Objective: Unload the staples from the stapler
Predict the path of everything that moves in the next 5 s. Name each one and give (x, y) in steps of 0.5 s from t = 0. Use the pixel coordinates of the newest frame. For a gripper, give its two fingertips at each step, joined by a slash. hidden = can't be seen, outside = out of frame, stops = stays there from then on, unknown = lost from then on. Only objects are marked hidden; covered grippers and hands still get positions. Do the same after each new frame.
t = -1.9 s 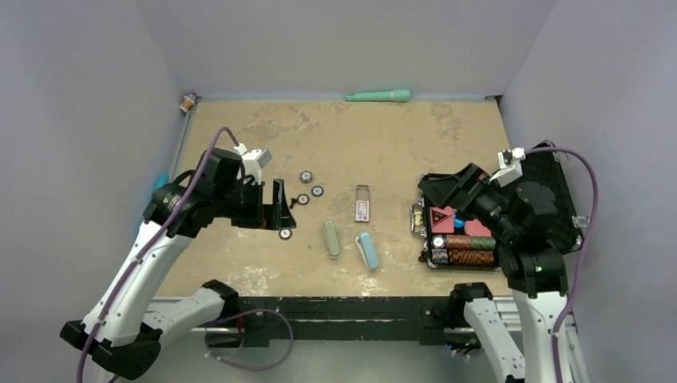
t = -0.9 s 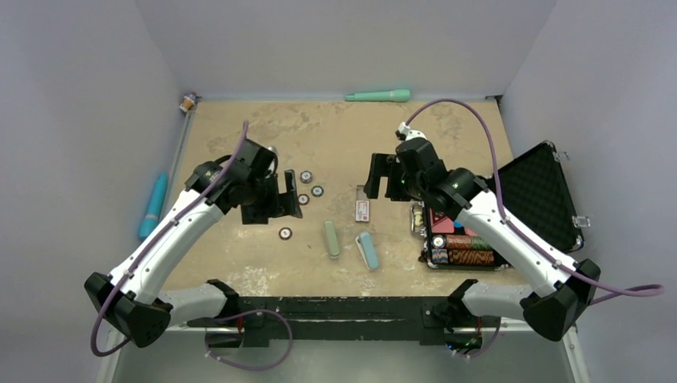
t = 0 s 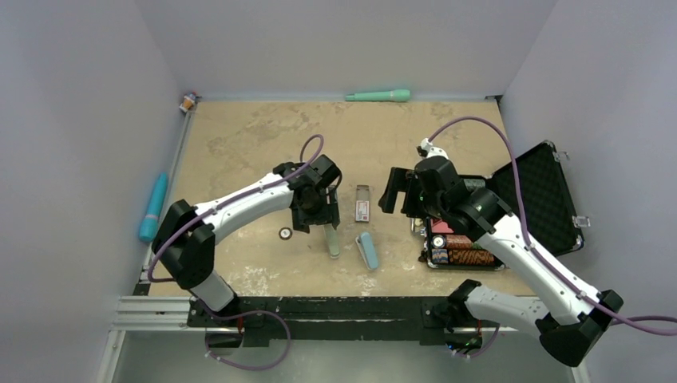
pale green stapler: (332, 239) (332, 239) (332, 239) (330, 232) (327, 221) (310, 184) (294, 163) (304, 152) (320, 139) (323, 136) (328, 133)
robot's left gripper: (310, 231)/(334, 227) (319, 228)/(342, 225) (320, 234)/(337, 232) (325, 234)/(334, 233) (325, 216)/(334, 217) (311, 170)/(321, 171) (277, 149)/(287, 148) (294, 138)/(301, 137) (307, 123)/(311, 123) (310, 119)/(314, 118) (315, 117)/(319, 115)
robot's right gripper: (381, 202)/(412, 206) (389, 209)/(420, 214) (391, 214)/(421, 219) (391, 216)/(421, 222) (377, 208)/(405, 213) (345, 167)/(364, 169) (345, 154)/(349, 152) (356, 156)/(351, 150) (352, 145)/(343, 136) (342, 135)/(333, 127) (332, 127)/(327, 124)

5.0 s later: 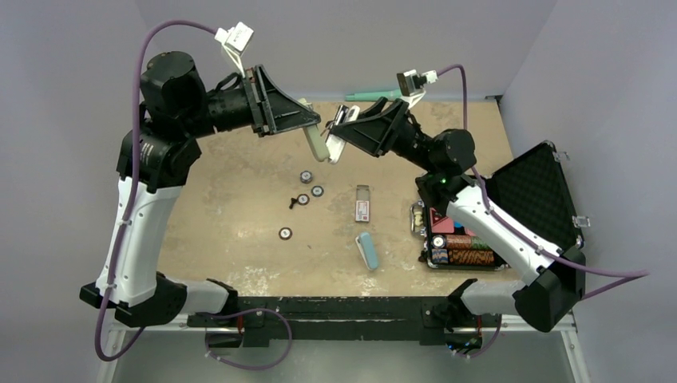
pale green stapler: (328, 133) (327, 136) (322, 162) (319, 188) (324, 202) (325, 204) (322, 203) (322, 203) (322, 203) (330, 199) (334, 197)
robot's left gripper: (315, 116)/(319, 115) (312, 120)/(317, 119) (276, 149)/(297, 144) (263, 181)/(285, 174) (289, 181)/(296, 178) (312, 185)/(312, 185) (316, 190)/(316, 190) (316, 192)/(316, 192) (315, 194)/(315, 194) (308, 213)/(308, 213) (303, 204)/(303, 204)
robot's right gripper: (333, 128)/(327, 123) (328, 127)/(325, 126) (321, 143)/(322, 144) (320, 180)/(325, 183) (326, 197)/(333, 201) (323, 197)/(330, 200) (321, 195)/(328, 198) (319, 195)/(326, 198) (320, 195)/(327, 198) (327, 193)/(334, 197) (330, 191)/(338, 195)

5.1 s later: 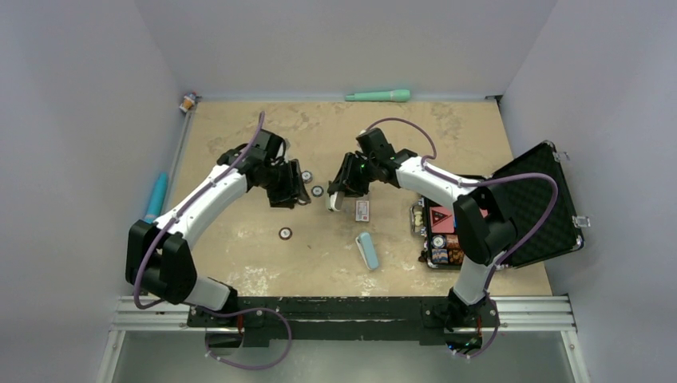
pale green stapler: (334, 197) (328, 190) (320, 161) (318, 143) (319, 142) (308, 145) (297, 149) (275, 160) (255, 185) (255, 197) (256, 208)
robot's left gripper: (295, 206)/(309, 200) (289, 194)/(315, 189) (303, 177)/(322, 178) (315, 156)/(324, 159) (322, 153)/(326, 154) (324, 155)/(327, 156) (319, 158)/(323, 158) (265, 172)/(276, 169) (242, 196)/(252, 193) (252, 202)/(261, 199) (251, 216)/(265, 211)
robot's right gripper: (330, 191)/(338, 195) (324, 185)/(331, 189) (314, 162)/(319, 166) (316, 137)/(316, 139) (317, 136)/(316, 138) (318, 138)/(316, 139) (323, 132)/(329, 137) (350, 146)/(366, 155) (356, 163)/(375, 172) (358, 167)/(378, 176) (359, 175)/(381, 182)

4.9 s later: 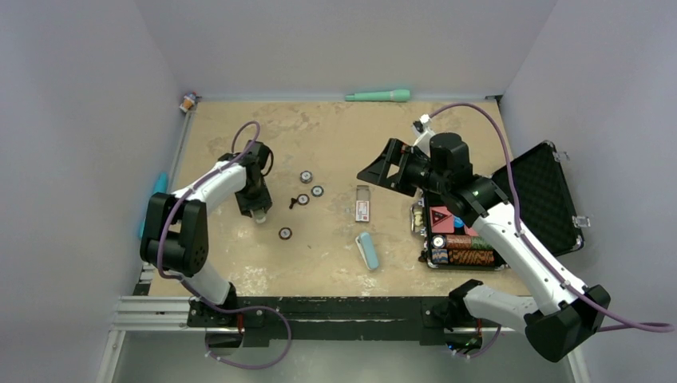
light blue stapler: (367, 251) (367, 251) (367, 251) (367, 251) (367, 251) (367, 251) (351, 228) (330, 203) (327, 185) (324, 169) (312, 164)
robot's left gripper: (251, 216)/(265, 211) (240, 210)/(269, 199) (247, 215)/(276, 203) (251, 212)/(279, 200) (253, 213)/(281, 201) (252, 213)/(279, 201) (254, 213)/(281, 202) (285, 194)/(301, 186) (299, 173)/(304, 174) (302, 148)/(298, 154) (303, 148)/(301, 154)
robot's right gripper: (359, 175)/(381, 182) (363, 193)/(390, 195) (354, 228)/(383, 223) (352, 253)/(378, 246) (355, 261)/(378, 255) (364, 263)/(376, 259) (353, 247)/(363, 245) (324, 220)/(333, 218) (321, 194)/(328, 193) (314, 181)/(317, 178) (301, 177)/(303, 175)

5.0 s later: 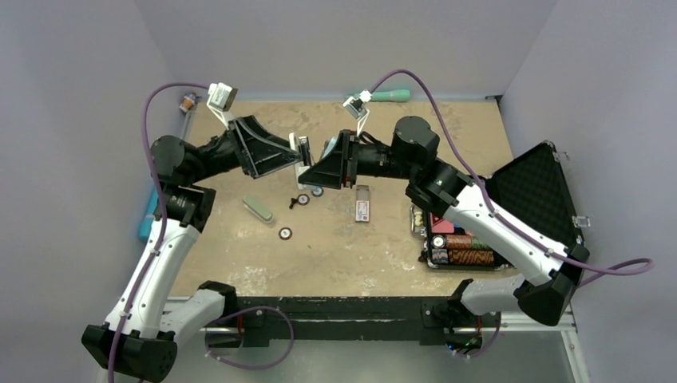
light blue stapler: (311, 164) (306, 166) (306, 166) (305, 166) (303, 171) (299, 181) (302, 202) (308, 214) (312, 214) (316, 212) (317, 211)
robot's left gripper: (303, 149)/(301, 154) (304, 150)/(302, 153) (306, 150)/(305, 152) (304, 153)/(304, 154) (302, 155)/(303, 157) (290, 165)/(296, 164) (293, 189)/(300, 187) (299, 205)/(308, 203) (305, 205)/(314, 202) (308, 203)/(317, 200) (309, 200)/(318, 197)
robot's right gripper: (300, 177)/(303, 175) (295, 180)/(298, 177) (295, 180)/(297, 178) (295, 179)/(297, 176) (294, 178)/(302, 170) (314, 163)/(336, 165) (329, 170)/(331, 170) (329, 193)/(329, 193) (325, 201)/(325, 201) stops

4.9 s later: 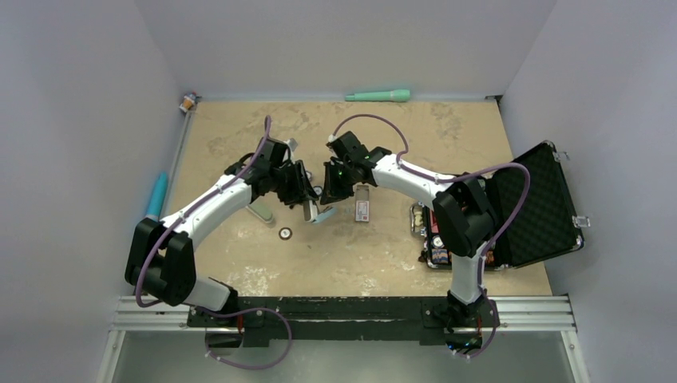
light blue stapler: (316, 211) (320, 212) (315, 197) (313, 192) (313, 178) (312, 156) (311, 147) (311, 145) (314, 141) (314, 141) (308, 144)
robot's left gripper: (309, 201)/(318, 198) (312, 197)/(321, 194) (311, 192)/(320, 189) (308, 188)/(317, 185) (310, 171)/(316, 168) (312, 148)/(314, 145) (312, 139)/(311, 136) (311, 137)/(311, 135) (316, 136)/(315, 133) (315, 136)/(316, 132) (270, 158)/(290, 144)
robot's right gripper: (323, 202)/(323, 202) (333, 221)/(333, 221) (340, 223)/(340, 223) (332, 209)/(348, 208) (325, 194)/(340, 190) (335, 185)/(340, 172) (327, 172)/(332, 163) (313, 158)/(318, 152) (306, 161)/(310, 156) stops

